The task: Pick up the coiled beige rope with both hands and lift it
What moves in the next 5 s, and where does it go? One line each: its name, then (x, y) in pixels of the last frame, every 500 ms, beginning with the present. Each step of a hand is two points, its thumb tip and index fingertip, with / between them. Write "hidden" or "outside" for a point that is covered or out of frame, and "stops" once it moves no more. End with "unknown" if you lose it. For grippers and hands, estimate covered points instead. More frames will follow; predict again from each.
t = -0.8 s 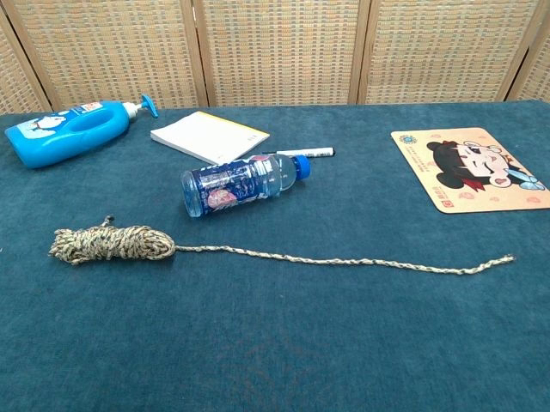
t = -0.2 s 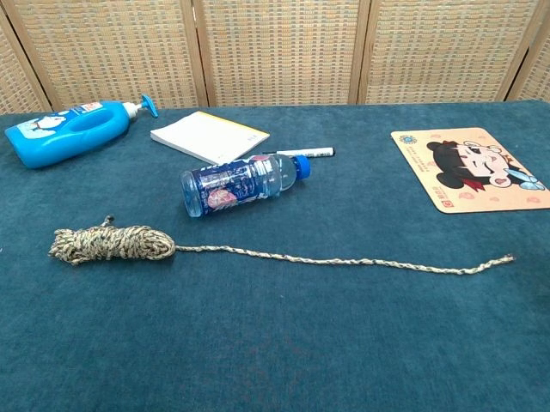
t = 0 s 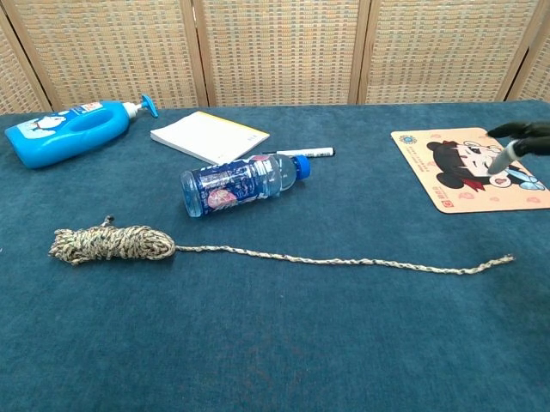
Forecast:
coiled beige rope: (162, 247) (162, 247) (162, 247) (162, 247) (162, 247) (162, 246) (162, 245) (162, 244) (162, 244) (161, 233) (187, 180)
left robot hand: outside outside outside outside outside outside outside (48, 259)/(87, 186) (84, 267)/(113, 217) (102, 253)/(117, 218) (139, 189)/(143, 161)
right robot hand: (548, 210)/(490, 173) (490, 249)/(453, 222) (452, 278)/(434, 260) (448, 275)/(440, 267) (445, 270)/(441, 265) (450, 258)/(447, 253) (457, 248)/(453, 244) (461, 244)/(457, 240) (462, 242)/(457, 238) (462, 239)/(458, 234) (464, 212)/(459, 208)

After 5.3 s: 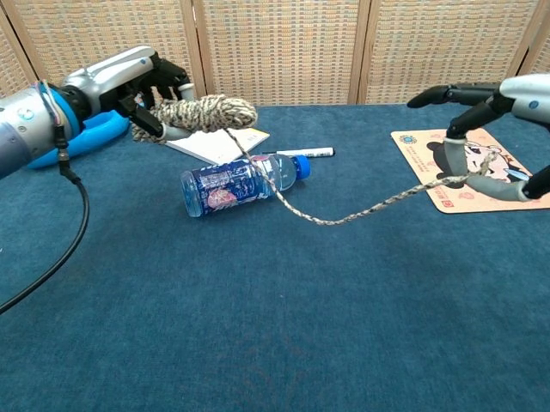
coiled beige rope: (229, 124) (282, 123) (309, 134) (310, 162) (310, 179) (302, 157) (302, 97) (304, 52) (310, 38) (307, 34) (303, 17)
left robot hand: (190, 133)/(190, 103) (251, 133)/(250, 106) (290, 151)/(292, 123) (295, 178)/(300, 152) (294, 196)/(299, 168) (280, 179)/(286, 144) (280, 119)/(278, 81) (286, 71)/(276, 34) (297, 53)/(284, 19) (294, 48)/(281, 14) (290, 30)/(278, 0)
right robot hand: (467, 180)/(461, 175) (435, 89)/(428, 83) (354, 0)/(348, 0) (313, 0)/(309, 0) (336, 0)/(331, 0) (376, 0)/(372, 0) (399, 28)/(397, 25) (413, 69)/(411, 63) (412, 107)/(409, 99) (433, 165)/(416, 141) (505, 227)/(440, 139)

